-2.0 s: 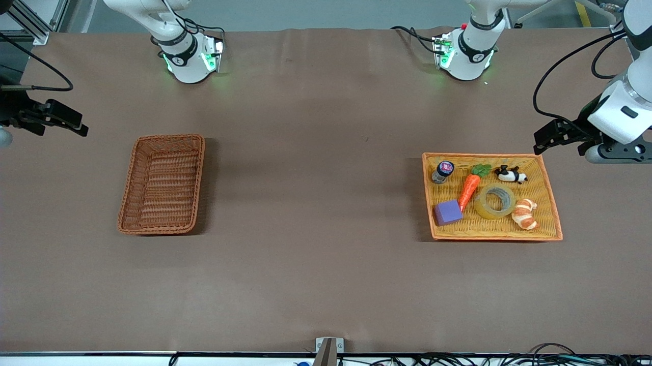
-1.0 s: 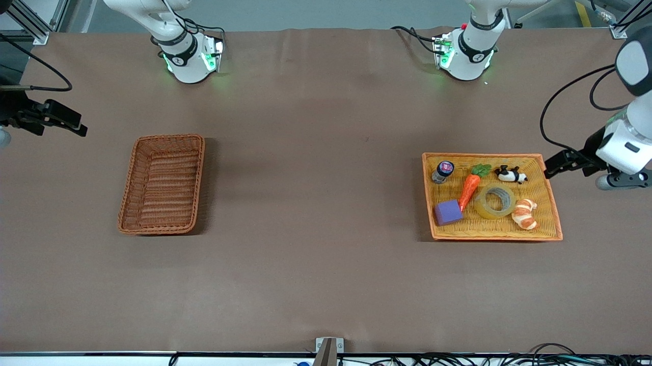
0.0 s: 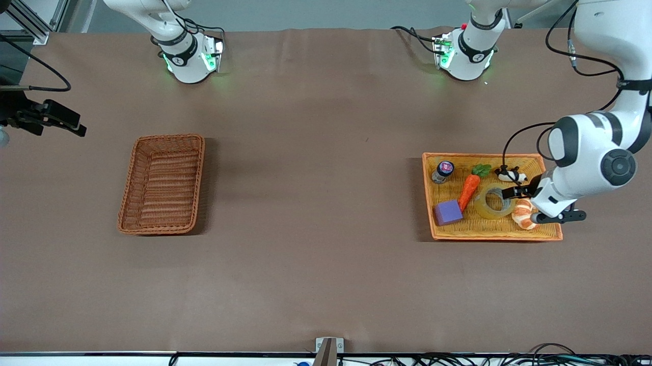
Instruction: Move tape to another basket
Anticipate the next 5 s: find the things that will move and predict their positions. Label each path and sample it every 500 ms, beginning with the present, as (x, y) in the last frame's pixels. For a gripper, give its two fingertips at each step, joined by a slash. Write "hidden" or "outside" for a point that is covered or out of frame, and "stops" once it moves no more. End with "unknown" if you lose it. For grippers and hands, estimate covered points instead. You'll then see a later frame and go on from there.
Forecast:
yellow tape roll: (495, 201) (495, 201) (495, 201) (504, 201) (432, 190) (358, 174) (295, 165) (269, 182) (262, 187) stops
robot's left gripper: (505, 197)/(533, 194) (494, 198)/(520, 196) (500, 199)/(510, 198) (516, 200)/(523, 200) (456, 191)/(464, 191) (373, 173)/(380, 173) (300, 156)/(306, 156) (276, 184)/(282, 185) (268, 181)/(274, 181) (262, 181)/(280, 182) (281, 183)/(311, 181)
robot's right gripper: (44, 132)/(83, 133) (43, 132)/(83, 133) (43, 132)/(83, 133) (43, 132)/(83, 133) (42, 132)/(81, 133) (40, 132)/(80, 133) (39, 132)/(79, 133) (38, 134)/(78, 135) (38, 135)/(78, 136) (40, 136)/(79, 137) (102, 164)/(141, 159)

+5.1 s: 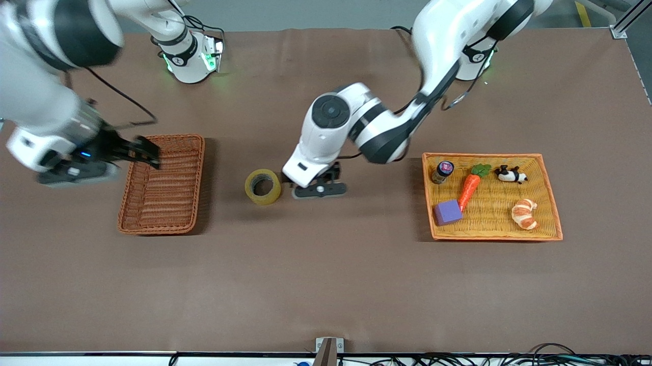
yellow tape roll: (263, 187) (263, 187) (263, 187) (263, 187) (263, 187) (260, 188) (250, 189) (192, 196) (157, 189) (163, 181) (169, 181)
robot's left gripper: (294, 183)/(325, 181) (378, 184)/(415, 180) (472, 171)/(512, 168) (528, 150)/(568, 149) (525, 152)/(563, 151) (511, 159)/(548, 159) (513, 160)/(551, 159) (516, 161)/(555, 161) (518, 161)/(558, 161) (520, 161)/(560, 161) (527, 162)/(565, 161)
robot's right gripper: (124, 173)/(162, 168) (208, 180)/(239, 175) (232, 184)/(260, 181) (237, 187)/(263, 183) (241, 189)/(265, 185) (247, 189)/(258, 188) (243, 189)/(249, 188) (172, 200)/(180, 200) (138, 195)/(145, 194) (146, 185)/(153, 184) (150, 186)/(162, 184)

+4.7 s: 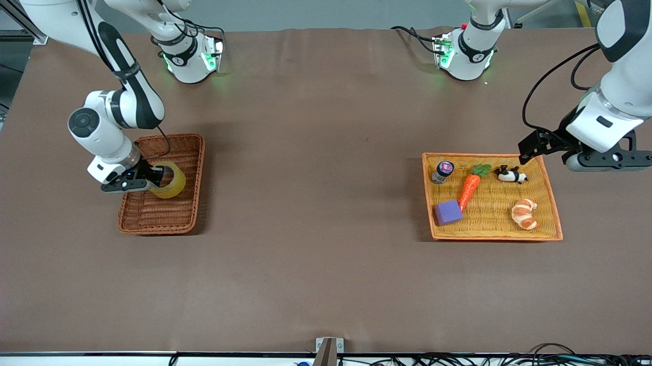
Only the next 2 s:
robot's right gripper: (150, 185)/(157, 184) (143, 187)/(162, 185) (89, 173)/(123, 173) (19, 125)/(62, 127) (12, 116)/(56, 119)

